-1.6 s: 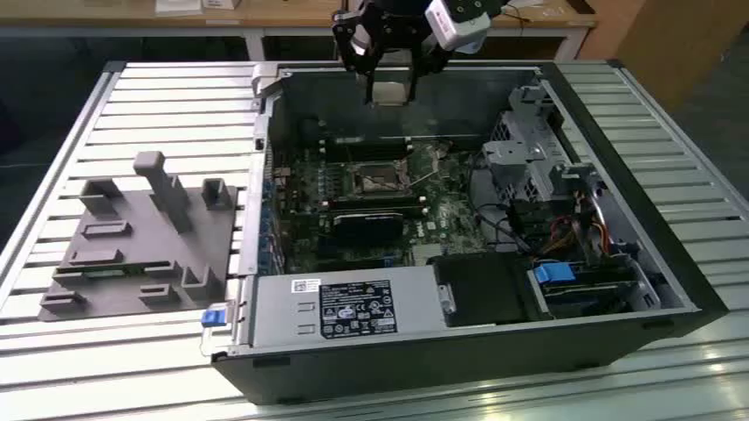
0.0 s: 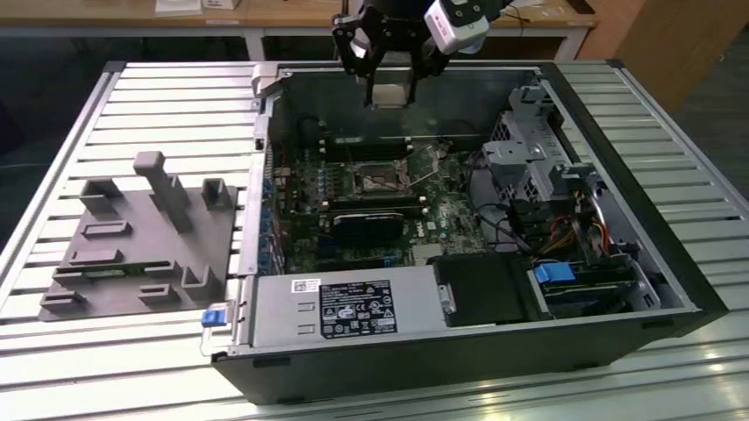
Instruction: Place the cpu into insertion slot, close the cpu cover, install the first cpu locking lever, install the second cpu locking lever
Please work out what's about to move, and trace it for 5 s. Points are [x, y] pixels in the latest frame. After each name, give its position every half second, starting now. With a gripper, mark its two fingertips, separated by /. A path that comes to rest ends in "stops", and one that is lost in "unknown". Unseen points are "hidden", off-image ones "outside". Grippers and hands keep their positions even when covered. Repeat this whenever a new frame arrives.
silver square CPU: [389, 95] [388, 100] [387, 105] [387, 109] [387, 112] [387, 115] [387, 116] [388, 118] [389, 119] stops
gripper: [408, 99]/[373, 99] [407, 104]/[372, 104] [406, 109]/[372, 108] [406, 113]/[372, 113] [405, 117]/[372, 116] [405, 119]/[371, 119] [405, 121]/[372, 120] [406, 123]/[373, 120] [407, 125]/[374, 120] [408, 127]/[375, 120] [408, 132]/[377, 123]

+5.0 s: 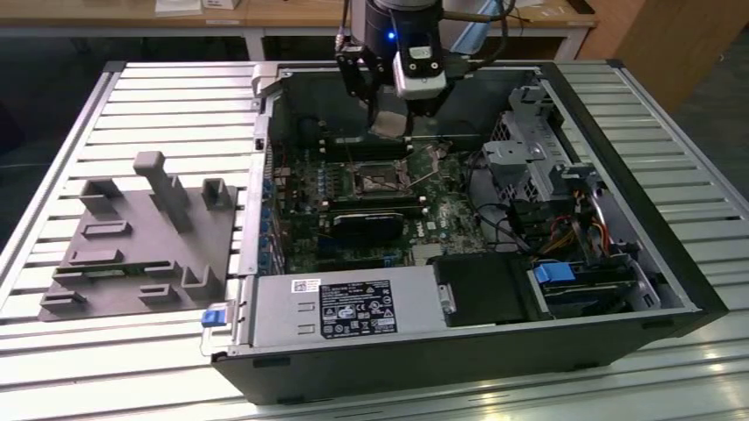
silver square CPU: [390, 125] [390, 129] [390, 132] [390, 135] [390, 138] [390, 140] [390, 141] [390, 143] stops
gripper: [408, 132]/[377, 123] [408, 136]/[378, 125] [408, 140]/[380, 128] [408, 143]/[381, 129] [408, 147]/[383, 131] [407, 150]/[384, 133] [407, 151]/[386, 134] [407, 154]/[388, 135] [406, 156]/[389, 136] stops

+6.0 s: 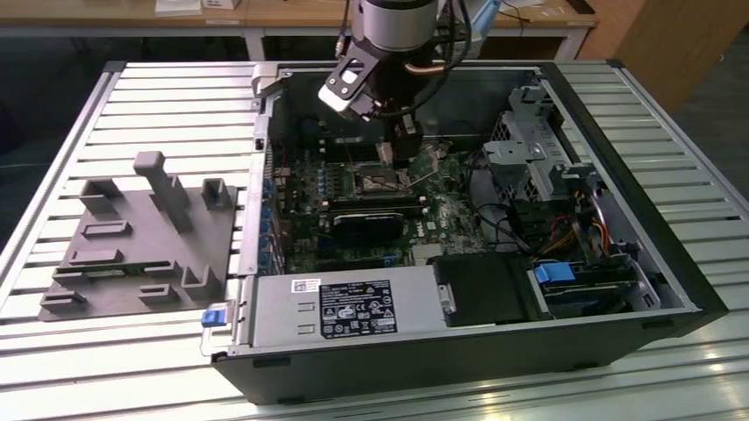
silver square CPU: [391, 152] [390, 155] [389, 158] [388, 161] [388, 163] [386, 165] [385, 166] stops
gripper: [401, 167]/[394, 145] [399, 169]/[393, 147] [397, 173]/[392, 151] [395, 176]/[391, 154] [394, 178]/[390, 156] [392, 178]/[388, 156] [391, 178]/[387, 157] [389, 179]/[386, 158] [387, 180]/[384, 158] stops

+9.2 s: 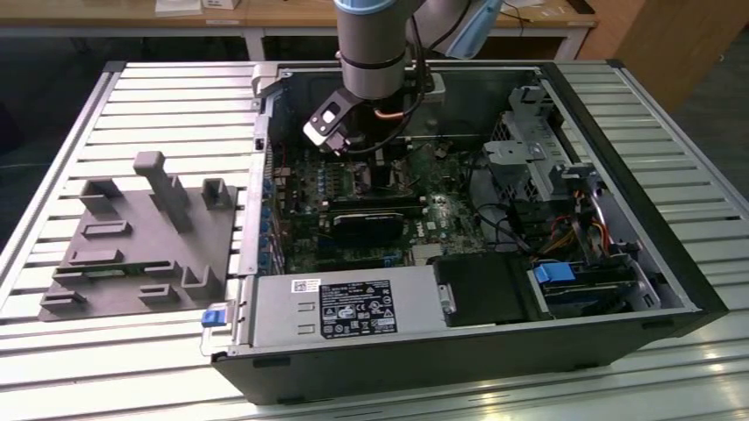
gripper: [380, 191]/[378, 167] [380, 191]/[378, 167] [381, 188]/[378, 164] [381, 187]/[378, 163] [381, 187]/[378, 163] [380, 183]/[379, 169] stops

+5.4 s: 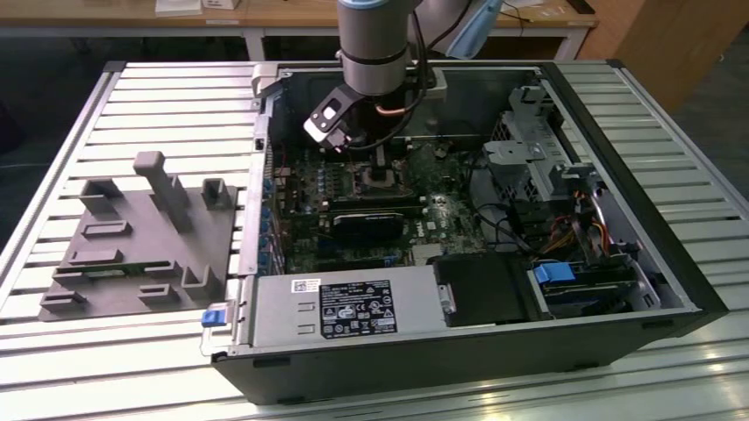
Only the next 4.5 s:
gripper: [380, 178]/[380, 177] [381, 173]/[381, 173] [381, 167]/[381, 167] [382, 160]/[382, 160] [383, 154]/[383, 154] [383, 154]/[383, 153] [383, 153]/[383, 153] [383, 153]/[383, 153] [383, 150]/[383, 150] [383, 147]/[383, 147]

